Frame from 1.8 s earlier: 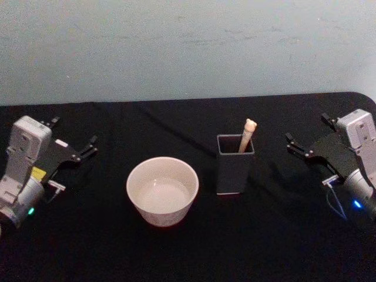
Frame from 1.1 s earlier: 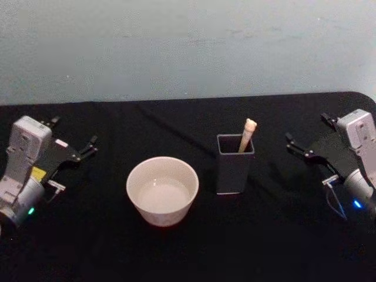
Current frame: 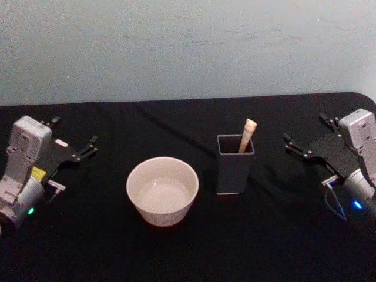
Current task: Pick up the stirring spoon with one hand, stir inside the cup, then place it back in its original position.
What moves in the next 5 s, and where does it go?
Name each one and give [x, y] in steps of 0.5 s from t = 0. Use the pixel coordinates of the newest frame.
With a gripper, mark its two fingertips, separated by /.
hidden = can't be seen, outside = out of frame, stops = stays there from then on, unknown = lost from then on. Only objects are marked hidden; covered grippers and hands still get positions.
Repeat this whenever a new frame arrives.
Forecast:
metal spoon with cream handle: [242, 150] [242, 150] [242, 150] [242, 150] [242, 150] [242, 150] [243, 150] [243, 130] [245, 102] [220, 92] [186, 118]
robot's right gripper: [289, 136]/[322, 117] [270, 143]/[300, 124] [246, 136]/[274, 119] [230, 130]/[257, 114] [228, 131]/[254, 114] [232, 127]/[250, 116] [239, 124]/[245, 120] [237, 115]/[243, 111] [248, 68]/[254, 63] [226, 54]/[232, 49] [177, 89]/[182, 83]

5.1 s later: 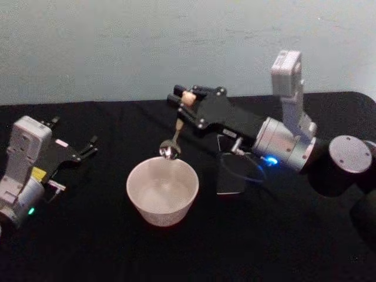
metal spoon with cream handle: [179, 125] [167, 150] [159, 166] [169, 166] [171, 183] [156, 189] [162, 170] [174, 170] [179, 179] [164, 184] [158, 175]
robot's right gripper: [171, 98]/[177, 91] [153, 129]/[157, 121] [147, 146]/[151, 138] [155, 146]/[160, 137] [162, 164]/[165, 155] [142, 172]/[146, 163] [149, 150]/[154, 142] [160, 146]/[165, 138] [171, 158]/[175, 150] [148, 173]/[152, 164] [145, 151]/[150, 143]

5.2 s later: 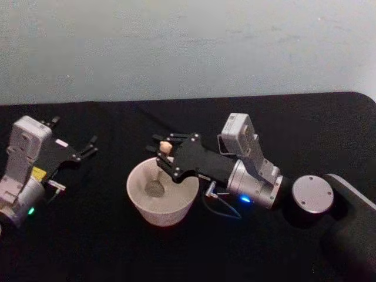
metal spoon with cream handle: [160, 169] [170, 164] [177, 170] [174, 172] [166, 167] [161, 163] [172, 163] [176, 172] [171, 188] [162, 180] [169, 168]
robot's right gripper: [151, 148]/[155, 140] [160, 144]/[165, 136] [168, 146]/[173, 138] [157, 171]/[161, 161] [136, 160]/[140, 152] [151, 142]/[156, 134] [159, 143]/[163, 135] [167, 153]/[171, 145] [160, 175]/[164, 166] [146, 162]/[150, 153] [159, 149]/[163, 141]

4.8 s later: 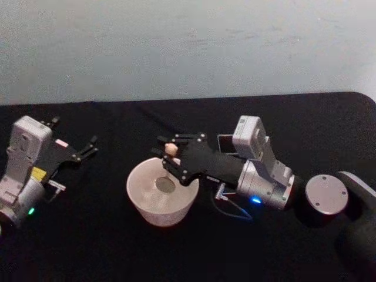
metal spoon with cream handle: [167, 168] [170, 169] [196, 145] [222, 121] [237, 115] [236, 133] [236, 149] [239, 154] [239, 156] [241, 153] [243, 150]
robot's right gripper: [156, 149]/[160, 141] [158, 150]/[163, 142] [159, 145]/[163, 137] [221, 70]/[228, 63] [235, 84]/[242, 77] [231, 102]/[237, 96] [230, 121]/[237, 116] [234, 128]/[241, 123] [234, 132]/[241, 127] [229, 133]/[244, 123] [223, 138]/[251, 118]

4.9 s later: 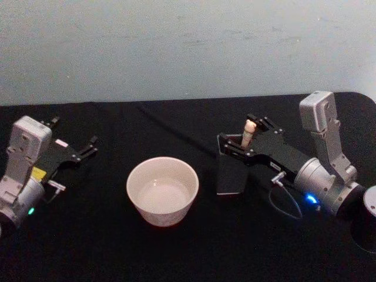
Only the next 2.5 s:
robot's right gripper: [224, 136]/[249, 119] [243, 87]/[278, 69] [276, 102]/[312, 88] [267, 127]/[300, 113] [268, 124]/[301, 110] [268, 124]/[302, 109]

